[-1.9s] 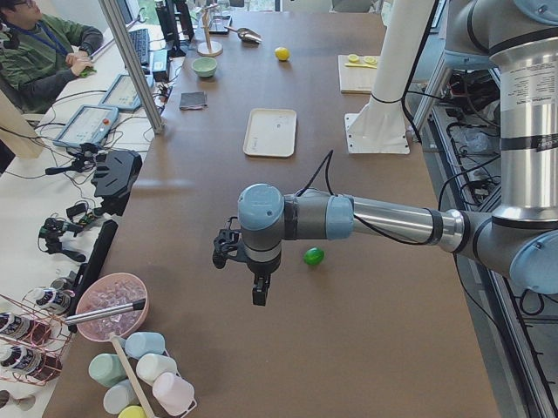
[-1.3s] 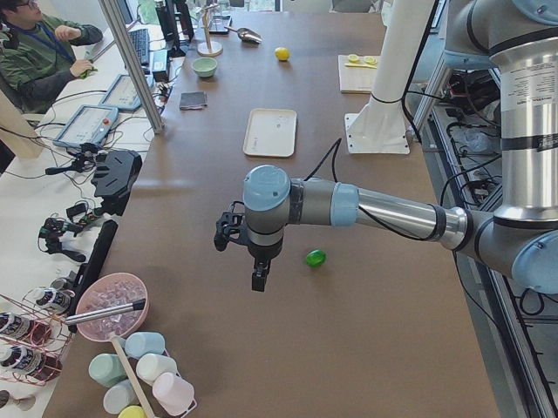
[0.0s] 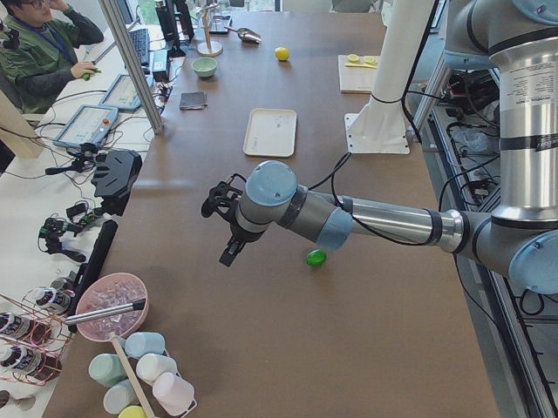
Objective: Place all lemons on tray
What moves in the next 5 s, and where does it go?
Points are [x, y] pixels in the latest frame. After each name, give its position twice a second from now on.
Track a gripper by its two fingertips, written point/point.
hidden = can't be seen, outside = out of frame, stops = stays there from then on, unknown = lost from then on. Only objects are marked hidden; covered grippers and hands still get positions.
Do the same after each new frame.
green lemon: [315, 257] [315, 257] [315, 257] [315, 257] [315, 257] [315, 257] [315, 257] [315, 259] [311, 249] [296, 217] [271, 170]
robot's left gripper: [226, 259]/[244, 232] [257, 260]/[267, 231] [282, 265]/[288, 236] [292, 264]/[295, 238] [305, 268]/[307, 243] [309, 271]/[311, 247] [313, 272]/[315, 248] [315, 274]/[317, 252] [313, 261]/[315, 248] [297, 230]/[300, 218] [272, 184]/[274, 172]
robot's right gripper: outside outside outside stops

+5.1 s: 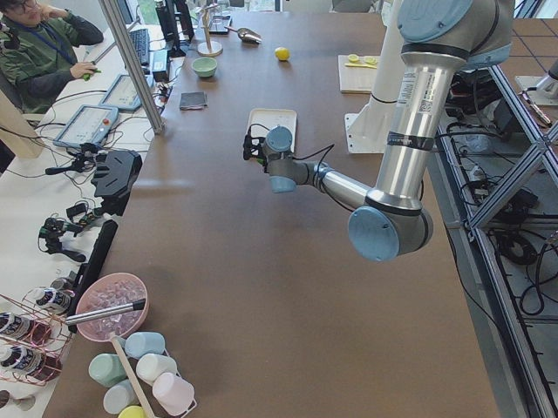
green lemon: [263, 157] [264, 147] [265, 138] [266, 137] [267, 139] stops
yellow lemon: [282, 54] [282, 54] [282, 54] [282, 54] [282, 54] [282, 54] [282, 54] [282, 54] [280, 55] [276, 56] [272, 62]
robot's left gripper: [266, 169]/[267, 157] [261, 143]/[262, 132] [266, 137]/[266, 125] [261, 129]/[262, 110] [248, 146]/[254, 127] [246, 165]/[254, 146] stops
robot's right gripper: [287, 1]/outside [287, 1]/outside [287, 1]/outside [286, 1]/outside [286, 4]/outside [282, 22]/[283, 15] [276, 40]/[280, 34] [274, 52]/[279, 46] [278, 57]/[282, 51] [276, 58]/[279, 53] [265, 65]/[268, 61]

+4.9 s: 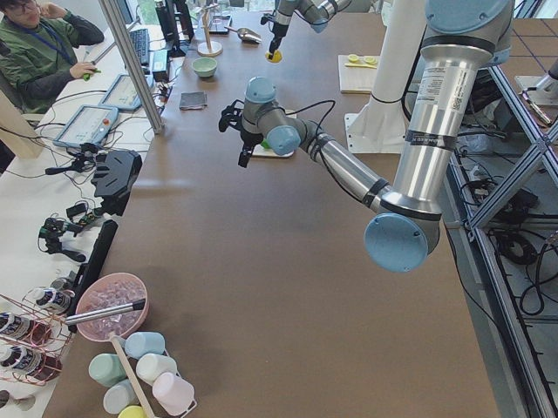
yellow lemon: [274, 57] [269, 76] hidden hidden [268, 111] stops
robot's left gripper: [244, 167]/[253, 147] [241, 169]/[250, 150] [241, 169]/[249, 149] [241, 169]/[250, 150] [239, 173]/[248, 153] [220, 194]/[234, 175] [196, 242]/[216, 219] [224, 305]/[241, 276] [248, 328]/[263, 297] [265, 325]/[274, 292] [265, 319]/[275, 287]
robot's right gripper: [269, 59]/[273, 55] [264, 84]/[267, 79] [264, 114]/[268, 107] [259, 114]/[264, 105] [253, 81]/[258, 71] [249, 34]/[249, 24] outside outside [292, 1]/outside stops

